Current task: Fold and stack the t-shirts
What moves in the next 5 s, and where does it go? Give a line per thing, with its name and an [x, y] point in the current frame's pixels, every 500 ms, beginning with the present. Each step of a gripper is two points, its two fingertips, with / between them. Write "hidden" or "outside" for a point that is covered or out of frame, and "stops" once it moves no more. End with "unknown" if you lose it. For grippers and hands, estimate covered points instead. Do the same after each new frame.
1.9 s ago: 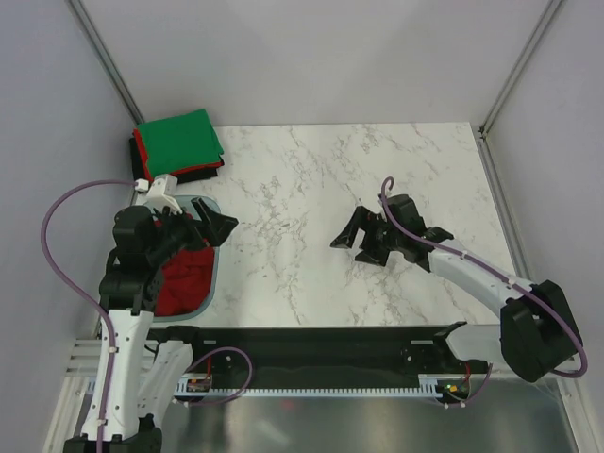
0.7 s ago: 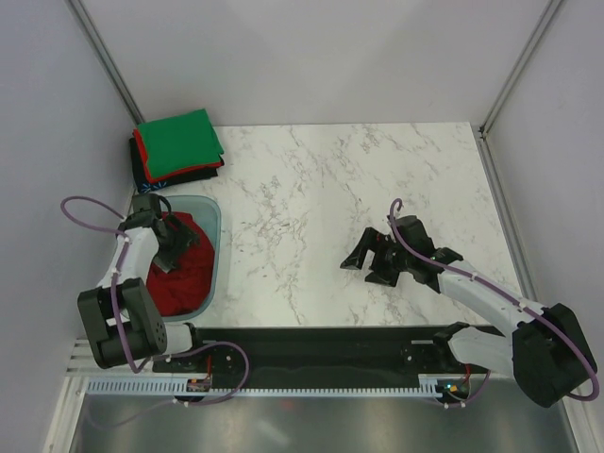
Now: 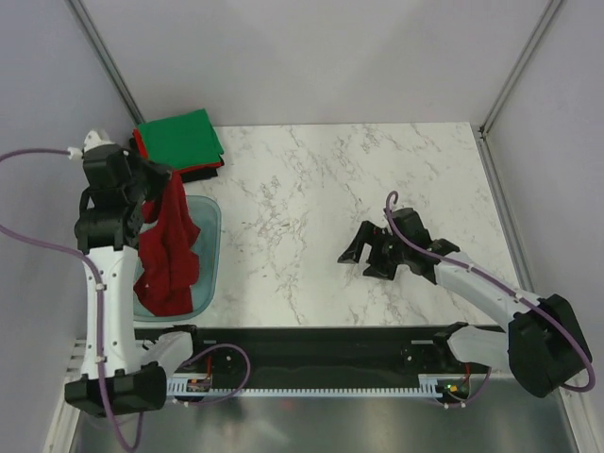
dark red t-shirt: [168, 250] [271, 219] [301, 250] [308, 257] [308, 257] [292, 223] [332, 252] [341, 261] stops
robot's left gripper: [171, 167]/[171, 167] [336, 145]/[336, 145] [314, 215]/[342, 218] [211, 221]/[241, 215] [194, 254]/[224, 247] [191, 253]/[219, 246] [186, 253]/[212, 244] stops
robot's right gripper: [340, 260]/[362, 272] [386, 172]/[415, 186] [385, 209]/[414, 221] [294, 234]/[322, 235] [271, 236]/[278, 236] [265, 164]/[265, 164] [416, 211]/[452, 211] [351, 212]/[386, 215] [331, 225]/[352, 227] [321, 225]/[339, 226] [332, 231]/[338, 231]

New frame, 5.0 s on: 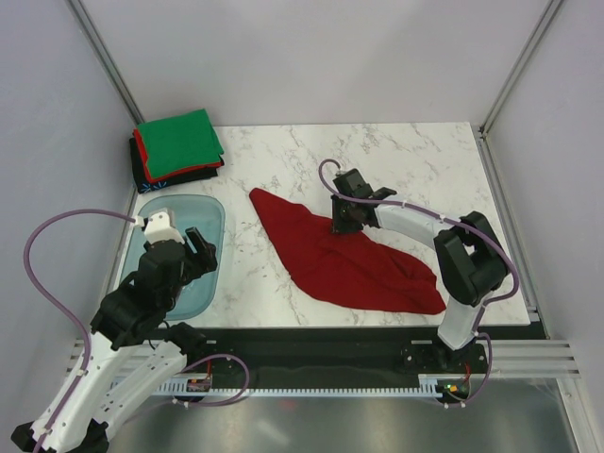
dark red t-shirt: [342, 261] [343, 260] [347, 257] [347, 262] [347, 263] [347, 263] [348, 254] [349, 201] [345, 246] [346, 265] [326, 269]
robot's left gripper: [189, 252]/[213, 245] [189, 252]/[214, 245] [201, 245]/[228, 238] [267, 192]/[290, 189] [293, 187]/[315, 187] [310, 193]/[313, 194] [300, 179]/[300, 179] [191, 119]/[191, 119] [148, 152]/[148, 152] [108, 159]/[108, 159] [247, 115]/[247, 115]
robot's right gripper: [333, 231]/[337, 231] [341, 219]/[341, 219] [384, 211]/[384, 211] [403, 256]/[403, 256] [398, 259]/[398, 259] [394, 257]/[394, 257] [401, 225]/[401, 225] [507, 177]/[507, 177] outside outside [422, 94]/[422, 94]

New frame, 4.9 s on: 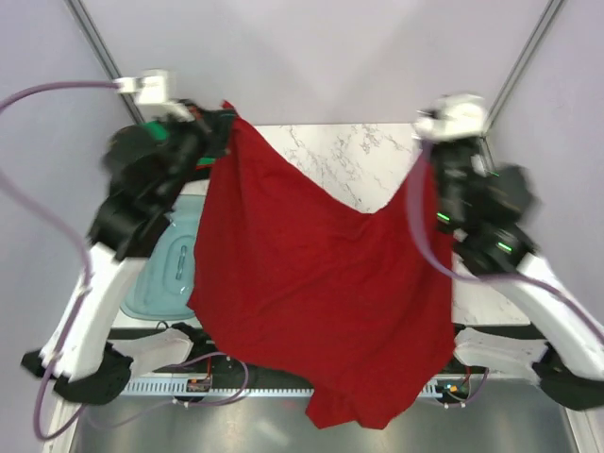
dark red t-shirt: [324, 278] [339, 213] [346, 198] [346, 197] [346, 196] [345, 196] [346, 198] [346, 198] [346, 198] [346, 198] [346, 204]
translucent blue plastic bin: [171, 257] [171, 257] [171, 257] [171, 257] [171, 257] [131, 268] [126, 270] stops
robot's left gripper: [232, 108]/[232, 108] [244, 155]/[260, 148] [236, 179]/[256, 172] [253, 220]/[271, 219] [249, 223]/[252, 223] [188, 261]/[211, 248] [203, 255]/[223, 243] [227, 262]/[247, 251] [230, 256]/[247, 246] [230, 246]/[244, 237] [233, 239]/[233, 239]
robot's right gripper: [447, 97]/[447, 97] [397, 112]/[427, 107] [389, 157]/[420, 159] [378, 232]/[405, 241] [377, 238]/[404, 247] [379, 233]/[405, 244] [401, 239]/[430, 253] [399, 281]/[426, 296] [402, 292]/[405, 294] [406, 294]/[406, 294] [411, 283]/[411, 283]

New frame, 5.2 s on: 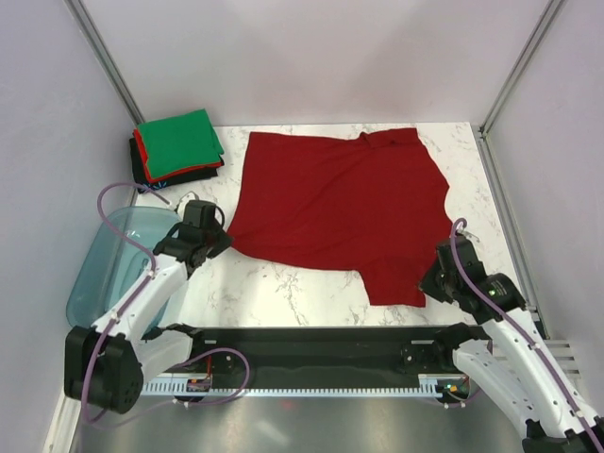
dark red t-shirt: [346, 208] [342, 207] [341, 192] [343, 188] [343, 188] [343, 188] [348, 175] [358, 149] [340, 226] [341, 232] [343, 233]
robot's left gripper: [228, 240]/[228, 240] [226, 239]/[226, 239] [232, 208]/[232, 208] [231, 185]/[243, 179] [220, 215]/[240, 206] [230, 233]/[246, 220] [241, 220]/[243, 218] [234, 156]/[234, 156] [230, 259]/[230, 259] [222, 266]/[239, 251] [217, 214]/[235, 200]
robot's right gripper: [418, 284]/[418, 284] [421, 252]/[421, 252] [425, 195]/[425, 195] [419, 170]/[428, 174] [434, 209]/[455, 223] [423, 227]/[440, 242] [429, 232]/[429, 232] [458, 156]/[458, 156] [440, 265]/[440, 265] [438, 253]/[454, 275] [419, 177]/[437, 192]

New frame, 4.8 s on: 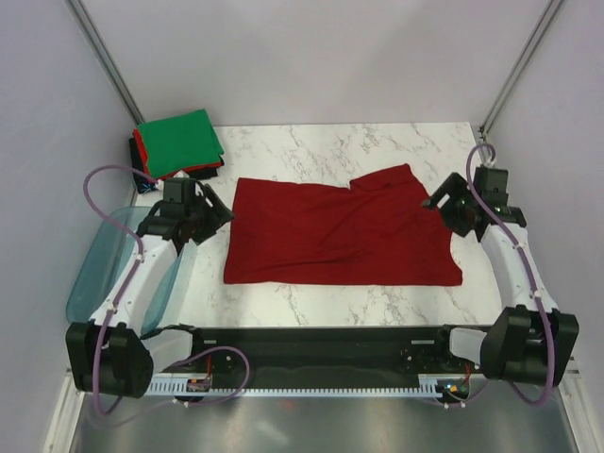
dark red t-shirt: [343, 233] [343, 233] [343, 233] [343, 233] [343, 232] [343, 232] [342, 233] [342, 243] [342, 248] stops
robot's left gripper: [215, 231]/[233, 216] [221, 212]/[237, 200] [222, 220]/[238, 208] [232, 187]/[244, 178] [237, 179]/[247, 173] [245, 181]/[245, 181] [234, 178]/[234, 178] [224, 208]/[224, 208] [219, 220]/[219, 220] [207, 245]/[230, 233] [252, 227]/[275, 223]
robot's right gripper: [424, 205]/[444, 223] [407, 160]/[420, 170] [400, 161]/[407, 166] [402, 161]/[402, 161] [399, 157]/[399, 157] [397, 164]/[397, 164] [404, 160]/[404, 160] [422, 195]/[422, 195] [433, 217]/[433, 217] [432, 230]/[451, 248] [382, 242]/[400, 256]

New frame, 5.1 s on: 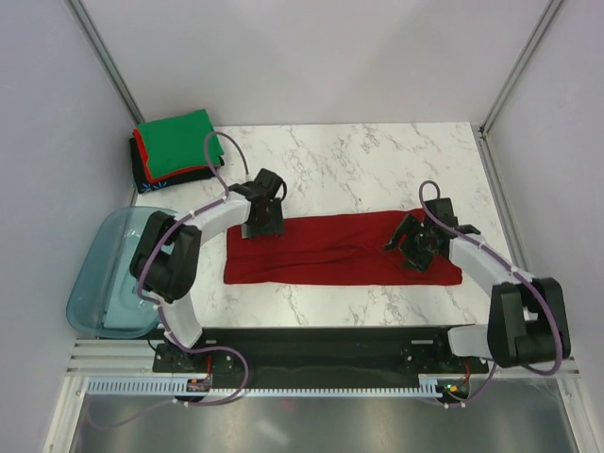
dark red t-shirt: [343, 250] [332, 234] [314, 223] [313, 223] [313, 223] [313, 223] [313, 223] [313, 226] [310, 226] [308, 216] [308, 207]
robot's left gripper: [255, 238]/[277, 235] [271, 264]/[292, 261] [309, 291]/[330, 287] [309, 262]/[330, 258] [267, 277]/[290, 274] [265, 303]/[286, 300] [283, 304]/[283, 304] [285, 276]/[285, 276] [270, 303]/[270, 303] [272, 253]/[272, 253] [265, 219]/[265, 219]
robot's right gripper: [383, 249]/[401, 265] [369, 197]/[384, 212] [315, 152]/[330, 164] [314, 150]/[330, 161] [349, 192]/[371, 198] [350, 297]/[369, 300] [353, 306]/[353, 306] [354, 277]/[354, 277] [360, 307]/[360, 307] [350, 252]/[350, 252] [346, 218]/[346, 218]

